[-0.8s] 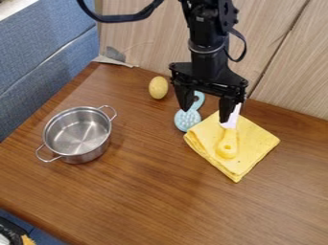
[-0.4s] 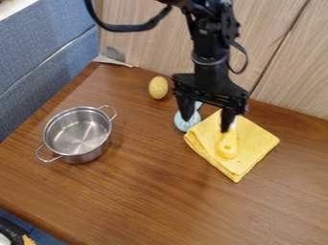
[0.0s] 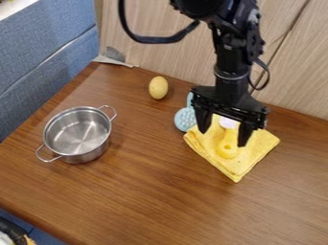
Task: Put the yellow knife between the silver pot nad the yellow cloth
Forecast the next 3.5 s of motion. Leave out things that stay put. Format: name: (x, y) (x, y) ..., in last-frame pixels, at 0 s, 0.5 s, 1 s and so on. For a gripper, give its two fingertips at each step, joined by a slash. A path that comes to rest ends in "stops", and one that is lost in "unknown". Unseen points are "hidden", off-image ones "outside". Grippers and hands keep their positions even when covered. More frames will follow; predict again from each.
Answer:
yellow knife with white blade: (229, 132) (229, 132) (228, 132) (226, 132) (218, 114) (177, 113) (149, 136) (141, 146)
black robot gripper: (203, 133)/(240, 146) (208, 141)/(239, 153) (212, 146)/(237, 156) (212, 147)/(233, 156) (203, 129)/(225, 137) (163, 128)/(186, 134) (136, 152)/(158, 157) (126, 167)/(151, 170)

